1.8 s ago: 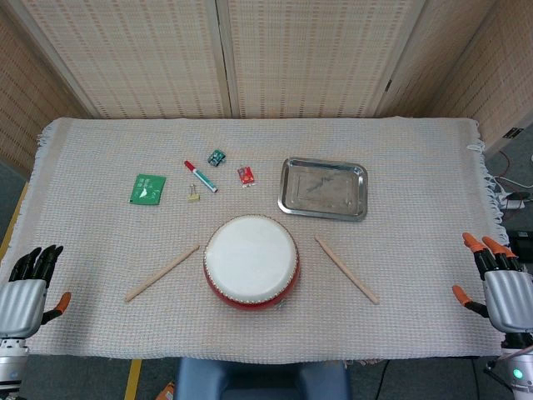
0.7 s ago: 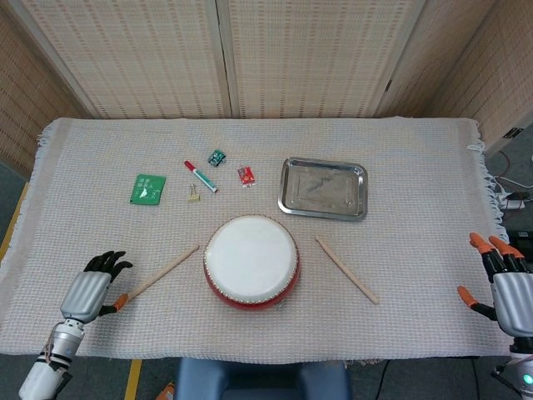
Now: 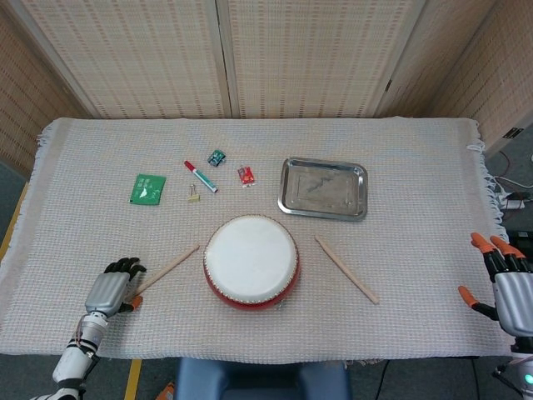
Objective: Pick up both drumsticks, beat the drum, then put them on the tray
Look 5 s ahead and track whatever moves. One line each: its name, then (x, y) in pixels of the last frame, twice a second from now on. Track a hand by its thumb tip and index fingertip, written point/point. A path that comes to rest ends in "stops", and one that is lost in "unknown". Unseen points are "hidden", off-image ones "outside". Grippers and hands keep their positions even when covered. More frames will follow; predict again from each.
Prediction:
wooden drumstick: (162, 273) (164, 279) (141, 288) (131, 291) (131, 291) (131, 289) (130, 282) (125, 270) (117, 267) (127, 274) (125, 281)
left robot hand: (140, 298)/(146, 270) (132, 295)/(133, 284) (109, 302)/(111, 290) (110, 302)/(114, 283) (128, 299)/(132, 280) (137, 294)/(138, 281) (135, 284)/(135, 275) (126, 270)/(131, 261) (121, 264)/(126, 247) (131, 273)/(136, 260) (135, 280)/(140, 282)
right robot hand: (461, 288)/(473, 235) (456, 290)/(467, 237) (452, 298)/(460, 244) (447, 301)/(452, 246) (448, 300)/(453, 245) (452, 300)/(458, 245) (453, 298)/(461, 243) (454, 295)/(462, 239) (456, 293)/(465, 238) stops

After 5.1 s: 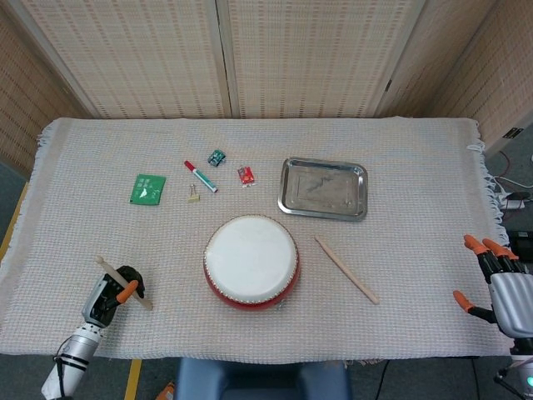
wooden drumstick: (125, 283) (121, 288) (122, 291) (121, 299) (122, 313) (126, 296) (114, 286) (107, 269) stops
left robot hand: (136, 283)/(141, 288) (139, 284)/(139, 293) (149, 292)/(137, 294) (153, 302)/(138, 307) (156, 307)/(139, 316) (149, 298)/(136, 311) (130, 285)/(121, 293) (112, 273)/(103, 278) (106, 270)/(98, 274) stops
right robot hand: (456, 292)/(466, 237) (455, 292)/(466, 236) (456, 292)/(467, 236) (455, 292)/(468, 236) (454, 292)/(466, 236) (455, 291)/(467, 235) (443, 297)/(453, 240) (407, 299)/(412, 247) (364, 293)/(363, 246) (359, 289)/(355, 247) (356, 270)/(350, 242)

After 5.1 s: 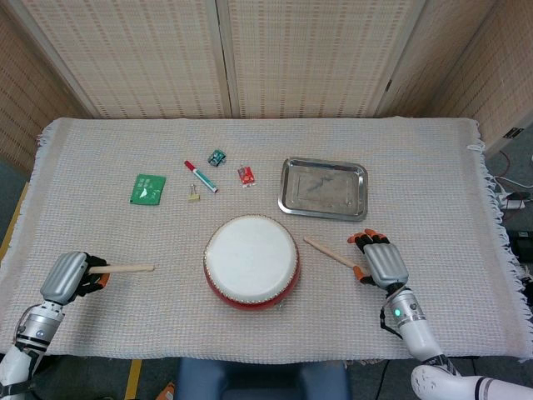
wooden drumstick: (107, 269) (106, 272) (104, 273) (102, 273) (102, 274) (104, 276) (106, 277) (105, 279) stops
wooden drumstick: (342, 260) (341, 260) (341, 260) (343, 257) (355, 247) (363, 245) (375, 253) (373, 254) (374, 257) (365, 256) (353, 251)
left robot hand: (107, 273)/(99, 277) (107, 276)/(98, 280) (105, 277)/(97, 281) (103, 278)/(95, 281) (104, 279)/(95, 282) (105, 280)/(97, 284) (107, 282)/(99, 286) (106, 283)/(98, 287) stops
right robot hand: (356, 267)/(349, 241) (331, 262)/(326, 245) (324, 260)/(322, 248) (328, 258)/(326, 249) (350, 247)/(348, 237) (365, 246)/(356, 237) (370, 255)/(356, 237) (357, 263)/(346, 253) (345, 268)/(346, 265) (333, 272)/(347, 271) (327, 272)/(341, 272)

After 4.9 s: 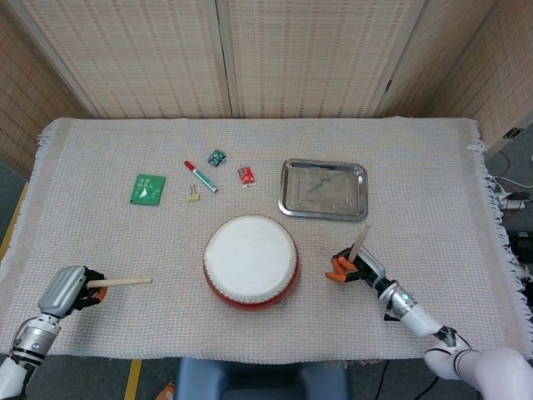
wooden drumstick: (105, 283) (105, 283) (117, 277) (148, 262) (179, 257) (202, 258) (202, 255) (195, 244) (198, 247) (194, 241) (201, 250)
wooden drumstick: (356, 250) (345, 255) (339, 258) (328, 234) (310, 225) (298, 220) (299, 220) (306, 226) stops
left robot hand: (106, 287)/(97, 291) (105, 287)/(97, 291) (113, 280)/(105, 284) (137, 263)/(129, 266) (165, 255)/(156, 258) (186, 253)/(177, 256) (186, 251)/(178, 254) (180, 242)/(172, 245) (182, 245)/(174, 248) (178, 240)/(170, 243) (185, 248)/(177, 250)
right robot hand: (326, 274)/(341, 273) (329, 262)/(337, 270) (332, 262)/(340, 268) (326, 237)/(334, 243) (311, 228)/(318, 233) (300, 223)/(308, 229) (300, 223)/(308, 229) (307, 229)/(316, 233) stops

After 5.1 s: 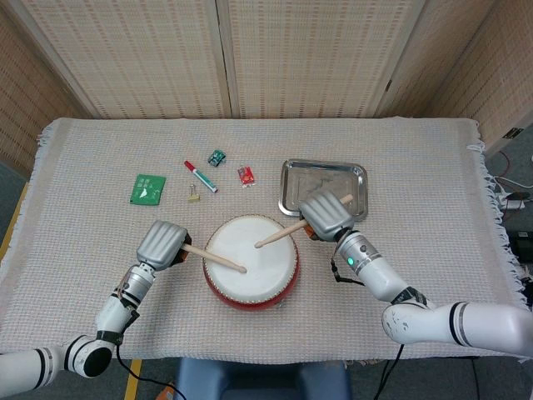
wooden drumstick: (203, 253) (197, 246) (196, 247) (182, 240) (175, 241) (172, 241) (173, 242) (184, 247) (204, 248) (217, 237) (231, 236)
wooden drumstick: (304, 223) (304, 225) (316, 217) (334, 201) (350, 188) (341, 187) (331, 198) stops
left robot hand: (187, 251)/(179, 253) (182, 244)/(174, 248) (181, 245)/(173, 248) (168, 240)/(159, 243) (161, 241)/(152, 245) (159, 242)/(150, 245) (161, 243)/(152, 246) (169, 246)/(161, 249) (187, 245)/(178, 248) (199, 236)/(191, 239) (212, 234)/(203, 236)
right robot hand: (305, 226)/(313, 232) (305, 228)/(313, 233) (315, 220)/(323, 226) (331, 206)/(340, 209) (348, 193)/(355, 195) (342, 192)/(347, 193) (329, 201)/(327, 165) (311, 208)/(305, 163) (291, 237)/(277, 195) (273, 252)/(263, 218) (252, 254)/(246, 226)

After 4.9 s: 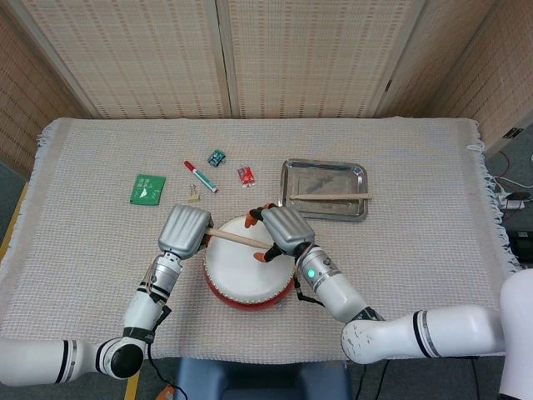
wooden drumstick: (230, 237) (236, 234) (235, 237) (235, 237) (235, 233) (236, 233) (236, 233) (240, 230) (297, 211) (337, 201) (349, 205)
left robot hand: (210, 235)/(202, 237) (219, 232)/(211, 234) (222, 236)/(214, 237) (222, 236)/(214, 237) (222, 234)/(219, 230) (223, 236)/(224, 218) (223, 238)/(234, 195) (213, 236)/(225, 185) (183, 231)/(190, 178) (168, 233)/(173, 180) (162, 233)/(166, 179)
right robot hand: (255, 255)/(247, 225) (243, 248)/(242, 231) (239, 243)/(243, 236) (241, 242)/(245, 235) (246, 240)/(250, 233) (248, 240)/(253, 233) (250, 240)/(254, 233) (257, 238)/(261, 231) (310, 220)/(314, 211) (348, 209)/(352, 199) (358, 211)/(361, 201)

